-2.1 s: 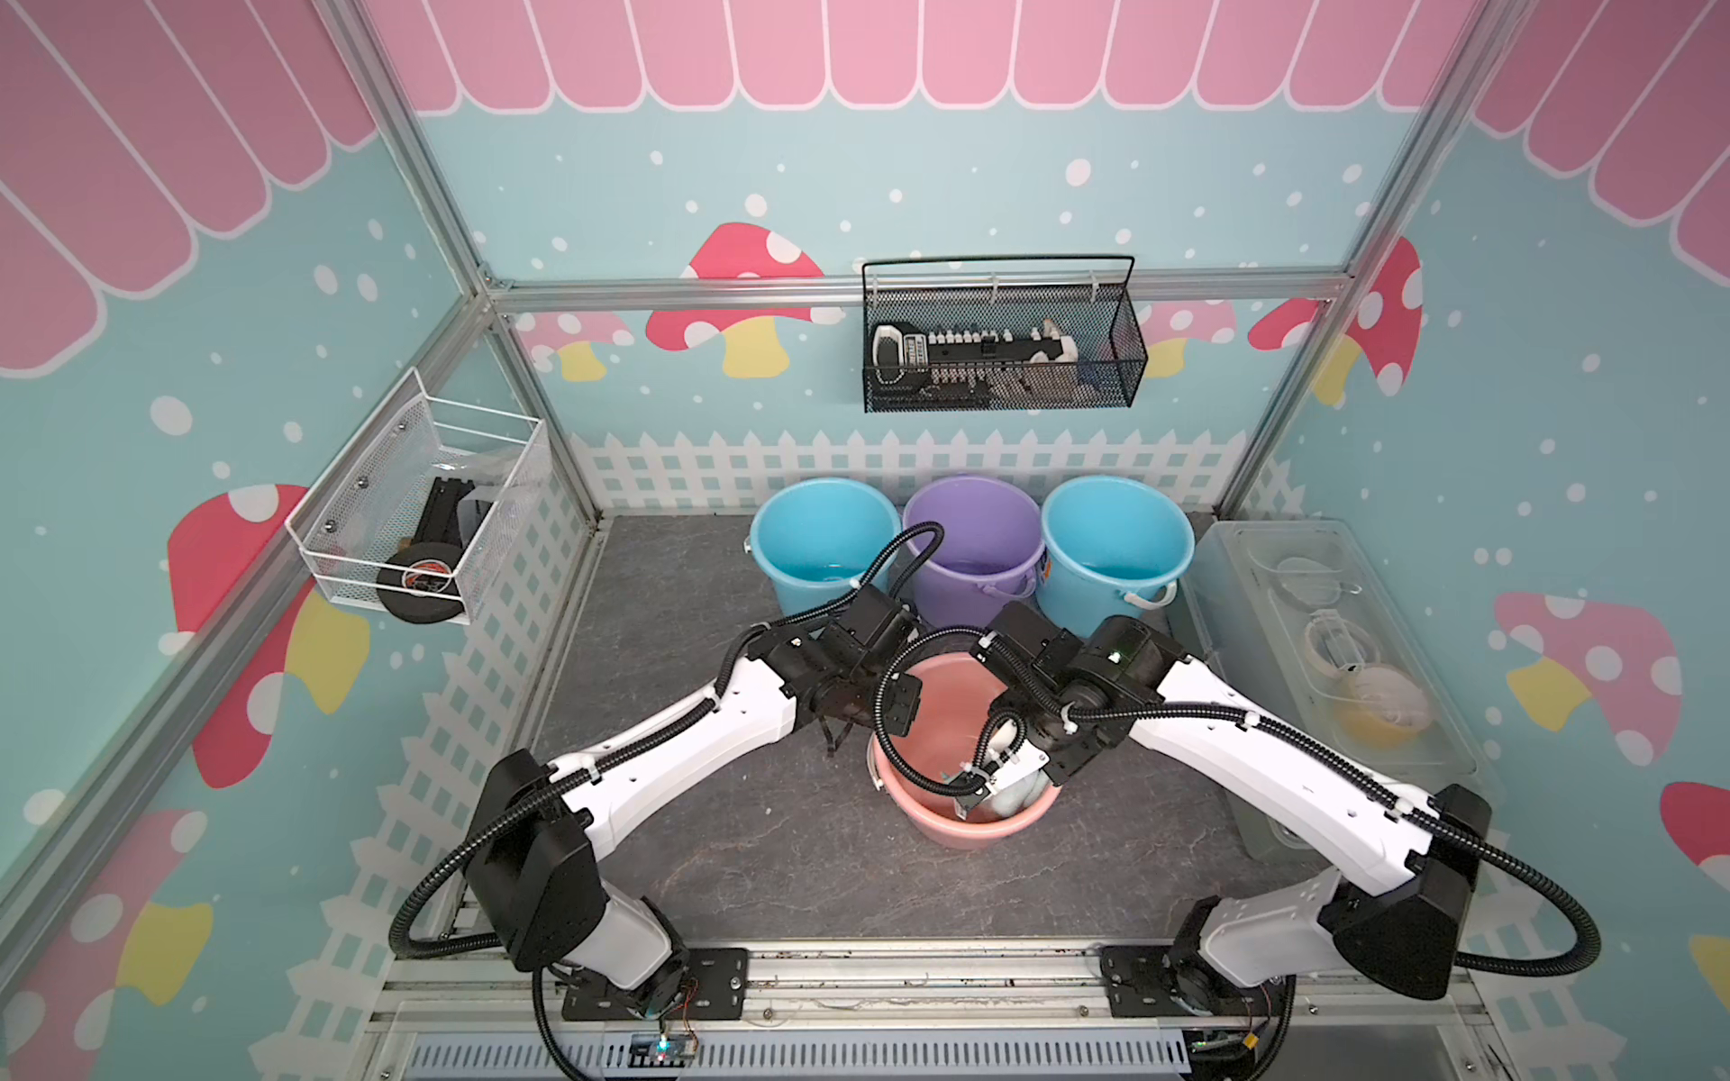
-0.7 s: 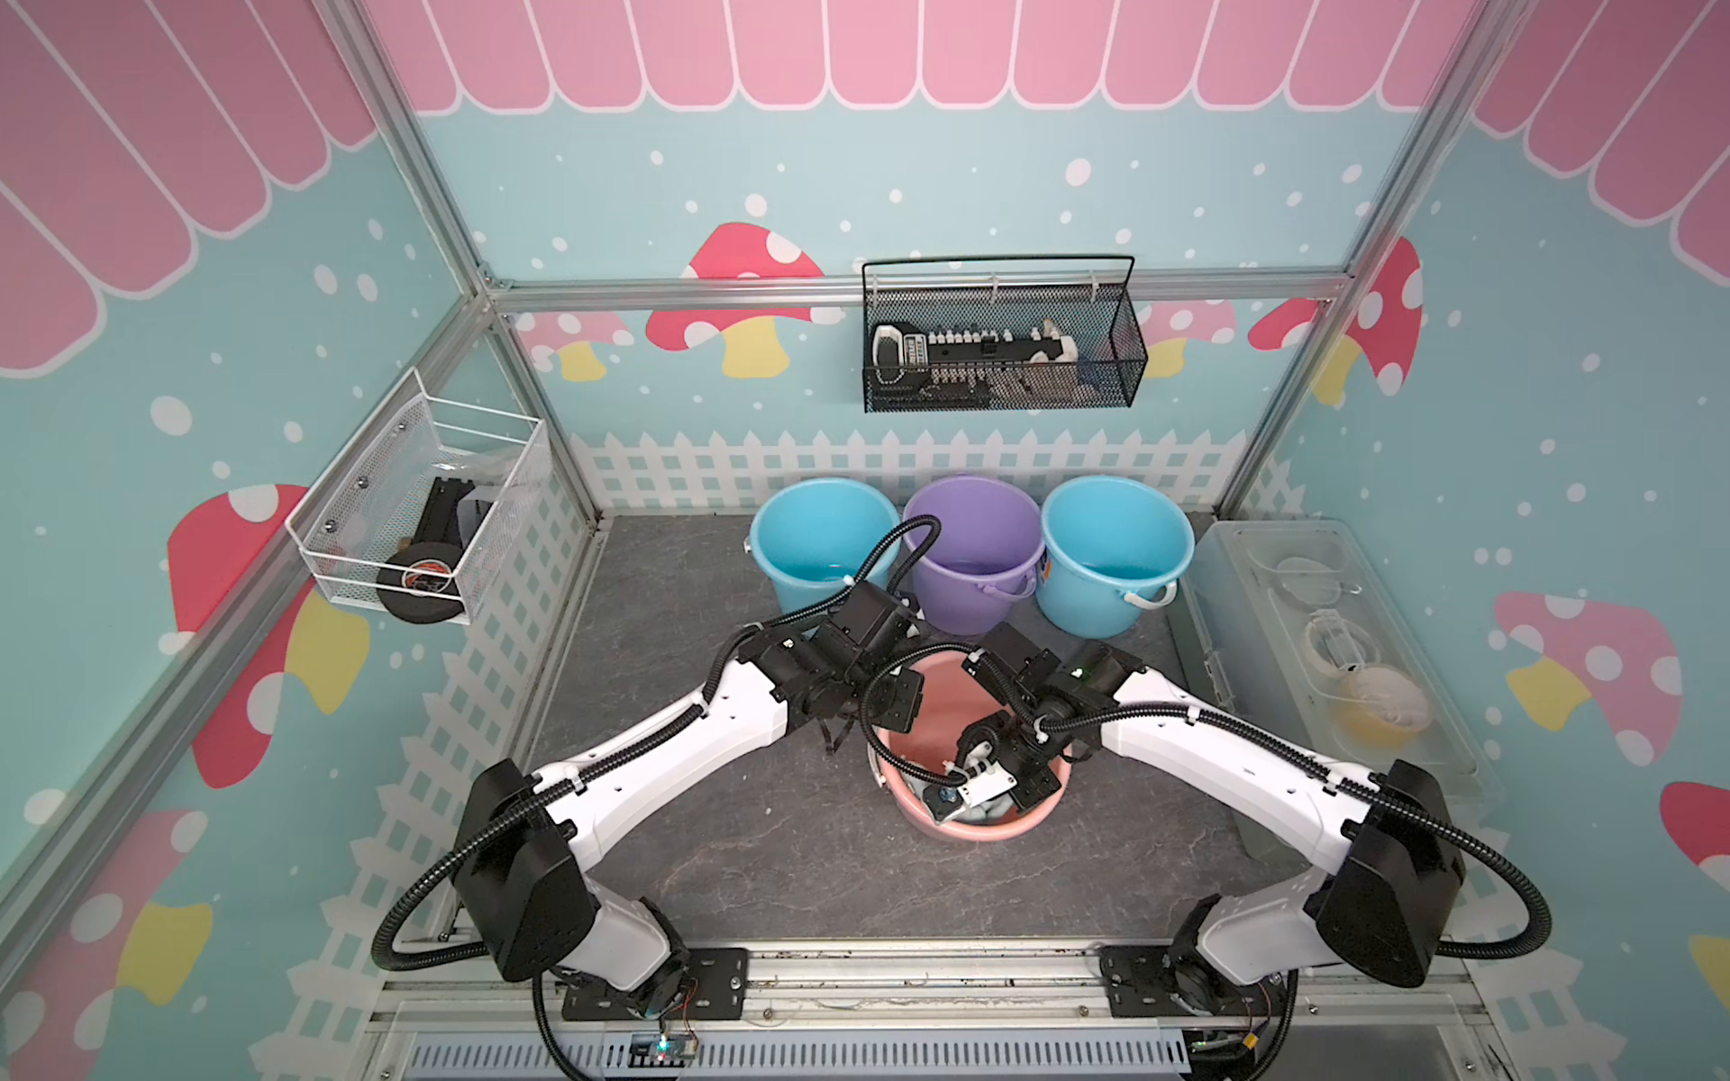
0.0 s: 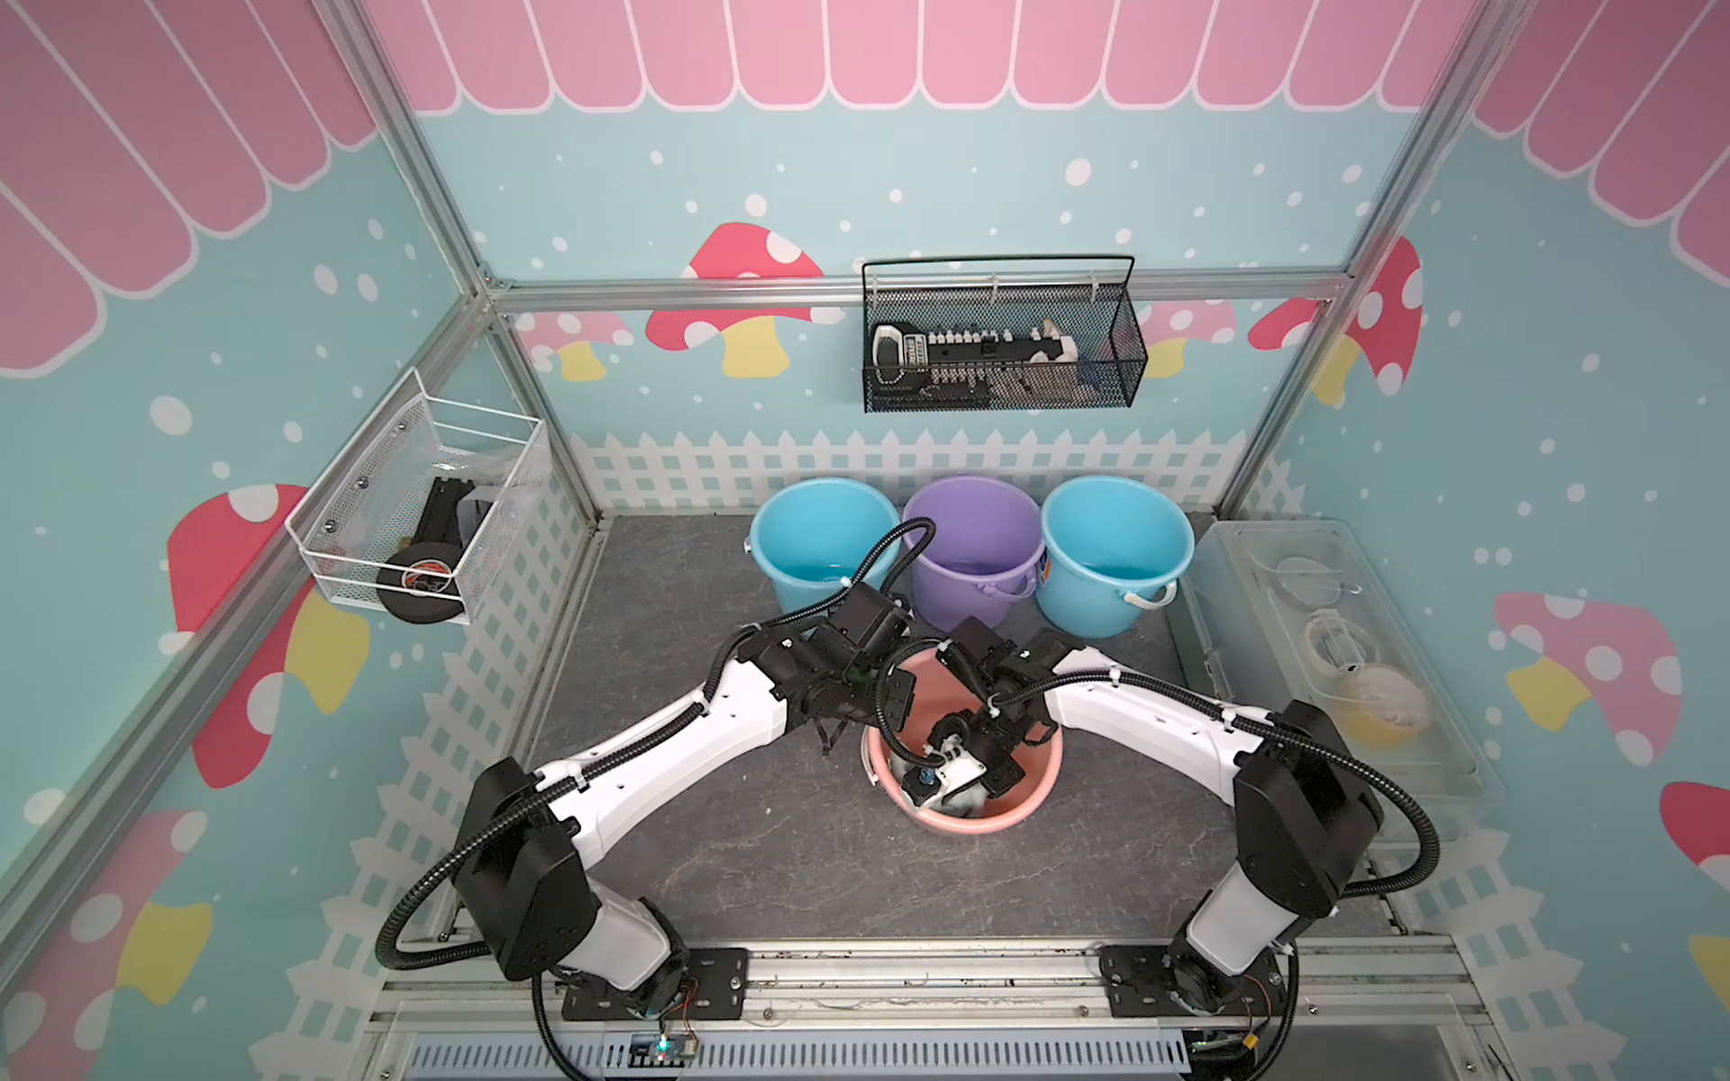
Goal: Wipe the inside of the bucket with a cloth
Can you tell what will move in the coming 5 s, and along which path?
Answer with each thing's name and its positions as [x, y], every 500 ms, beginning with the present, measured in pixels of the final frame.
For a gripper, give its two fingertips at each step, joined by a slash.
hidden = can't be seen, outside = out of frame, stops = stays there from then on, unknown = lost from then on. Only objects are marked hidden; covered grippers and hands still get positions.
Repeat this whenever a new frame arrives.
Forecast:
pale green cloth: [951, 784] [936, 770] [942, 751] [948, 722] [964, 713] [1008, 754] [973, 792] [925, 732] [967, 748] [1010, 764] [1005, 793]
robot's right gripper: [943, 799]/[942, 798] [909, 787]/[908, 786] [923, 718]/[923, 716] [968, 678]/[968, 677] [945, 671]/[944, 670] [1026, 710]/[1025, 709] [960, 802]/[959, 801] [914, 710]/[914, 709] [972, 658]/[971, 657] [1024, 672]/[1024, 671] [1034, 773]/[1033, 771]

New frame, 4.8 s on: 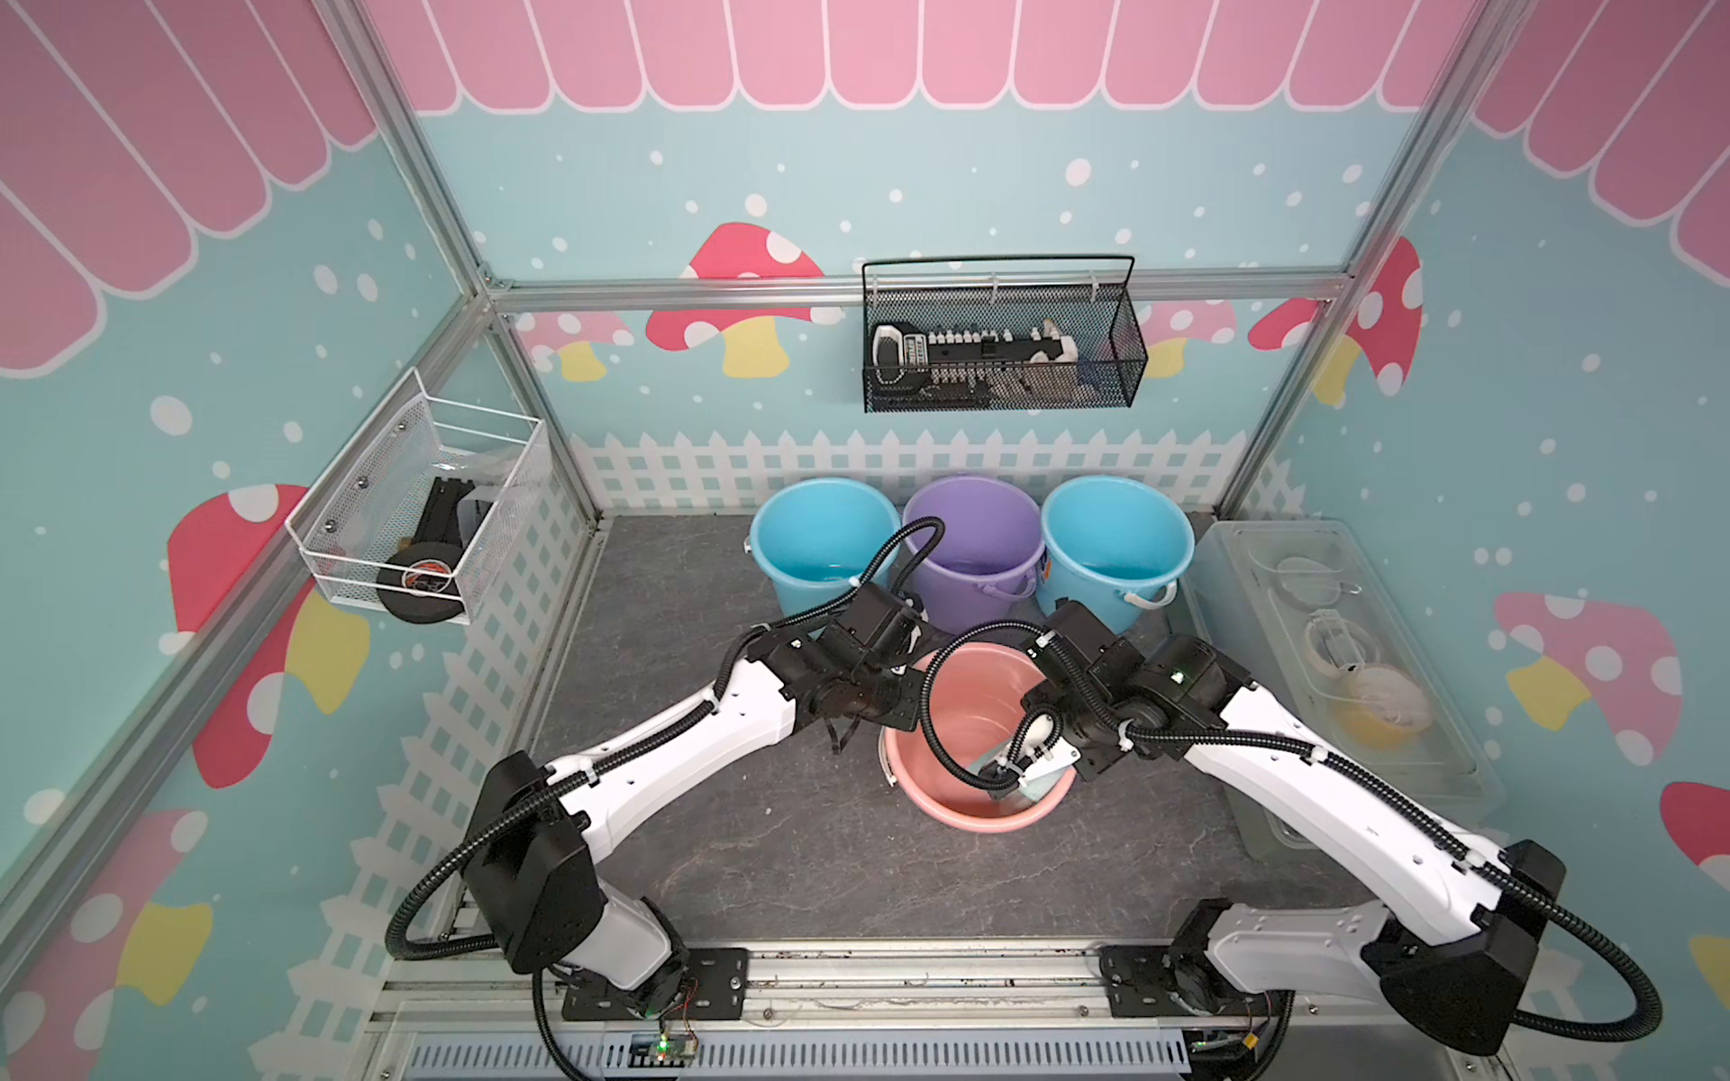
pink bucket: [978, 738] [979, 737] [980, 734] [981, 735] [971, 734] [936, 712] [911, 706] [886, 700] stops
pale green cloth: [1035, 773] [982, 785] [965, 742] [981, 726] [1011, 742] [958, 737] [979, 733] [1000, 729] [1012, 731] [1030, 746] [1043, 749]
robot's left gripper: [912, 700]/[916, 702] [911, 704]/[915, 705] [914, 707]/[918, 708] [914, 697]/[918, 698] [907, 701]/[911, 702] [856, 681]/[861, 681] [814, 678]/[819, 677] [797, 675]/[813, 673] [759, 673]/[794, 667] [704, 673]/[770, 661] [653, 674]/[722, 659]
robot's right gripper: [1047, 728]/[1046, 727] [979, 793]/[979, 791] [954, 689]/[954, 687] [982, 649]/[982, 647] [1035, 723]/[1035, 722] [974, 665]/[974, 663] [1055, 571]/[1056, 570] [1047, 699]/[1052, 696] [1015, 732]/[1060, 718] [1038, 690]/[1107, 670] [1103, 677]/[1173, 662]

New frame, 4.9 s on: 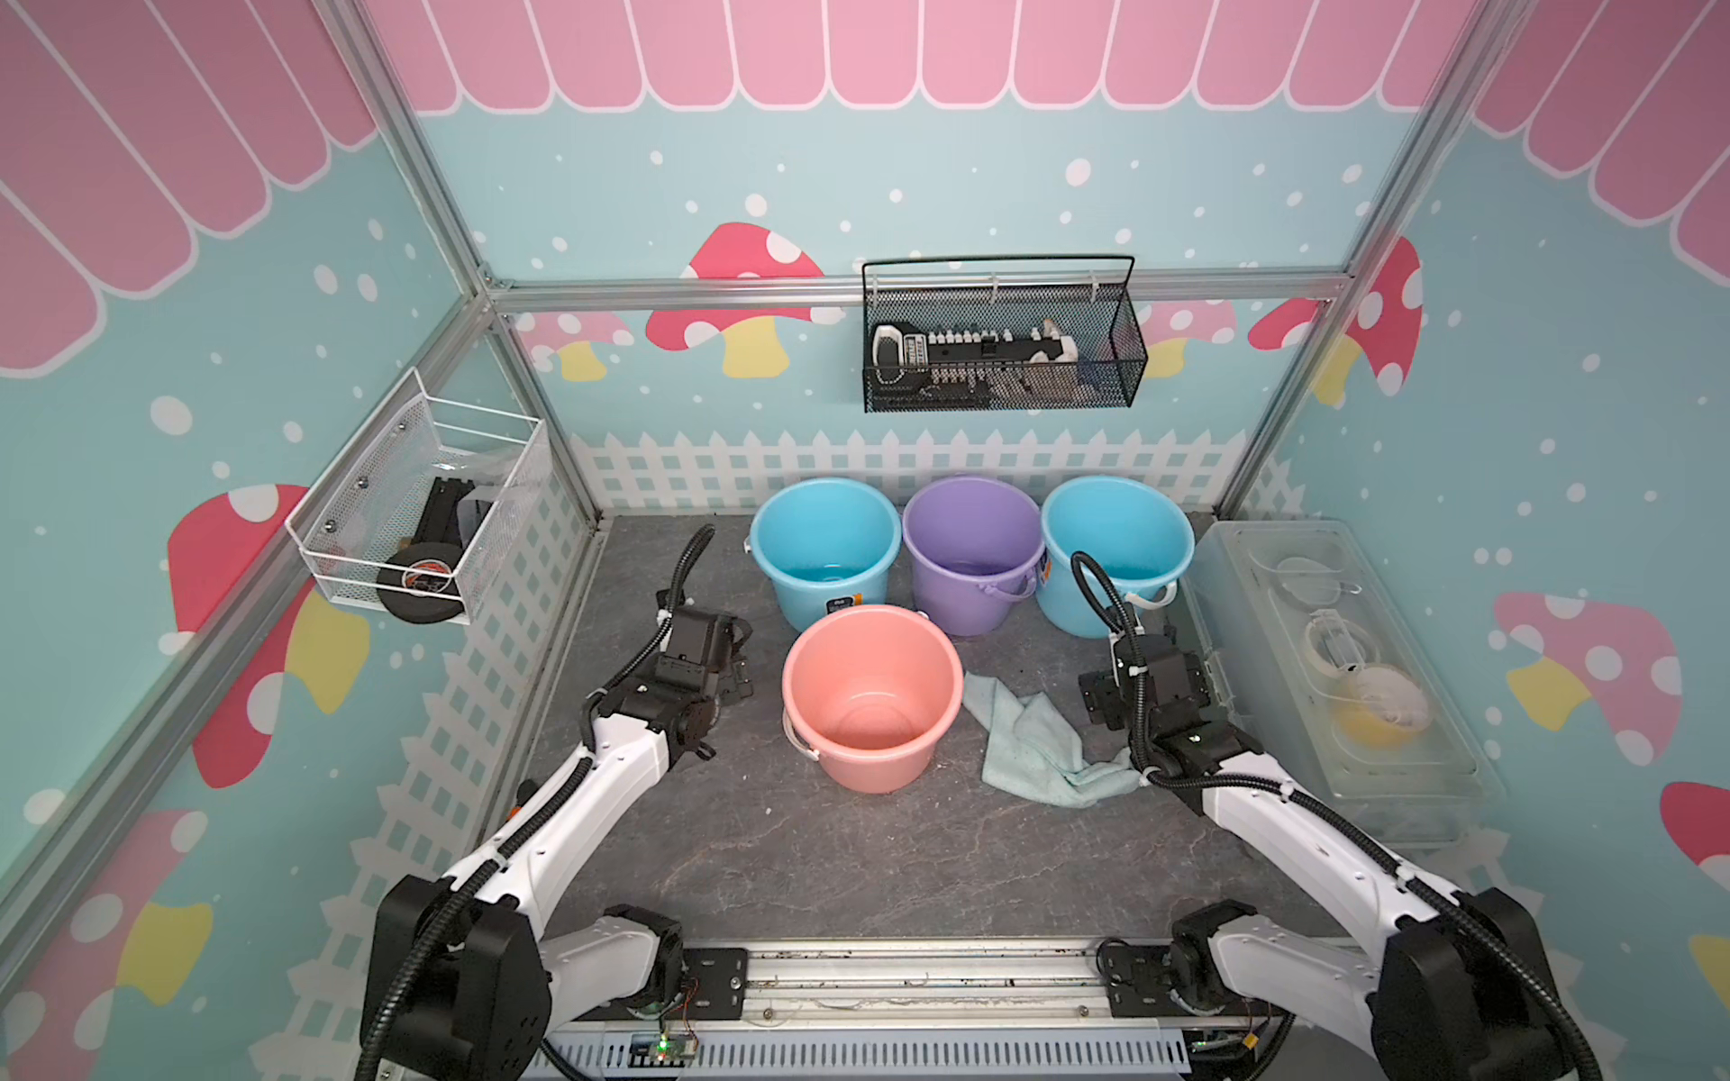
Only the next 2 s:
robot's left gripper: [657, 679]/[726, 662] [617, 674]/[681, 653] [647, 657]/[711, 642] stops

